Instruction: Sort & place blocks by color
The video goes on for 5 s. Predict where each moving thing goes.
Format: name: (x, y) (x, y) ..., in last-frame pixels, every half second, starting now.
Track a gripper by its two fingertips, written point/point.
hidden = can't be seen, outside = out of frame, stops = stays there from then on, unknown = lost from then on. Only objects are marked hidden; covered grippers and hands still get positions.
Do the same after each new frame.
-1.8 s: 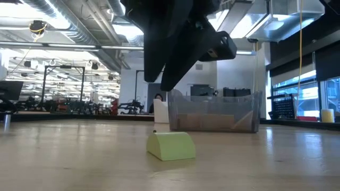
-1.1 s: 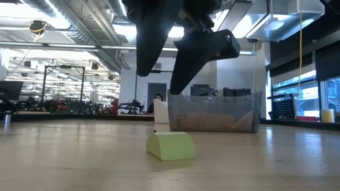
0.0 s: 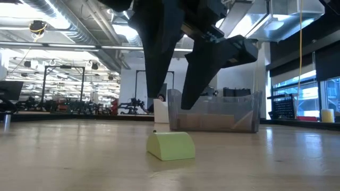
light green half-round block: (171, 146) (163, 140) (170, 140) (184, 137) (199, 71) hidden hidden hidden hidden hidden hidden
robot's right gripper: (159, 96)/(189, 106) (156, 125)/(190, 133) (159, 131)/(192, 139) (176, 155)/(193, 156) (190, 94)/(199, 96) outside outside outside outside outside outside

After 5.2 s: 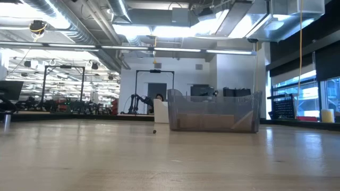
robot's left gripper: outside outside outside outside outside outside outside outside outside (50, 8)/(50, 8) (51, 23)/(51, 23)
robot's right gripper: outside outside outside outside (294, 18)/(294, 18) (289, 19)/(289, 19) (280, 14)/(280, 14) (278, 22)/(278, 22) (281, 23)/(281, 23) stops

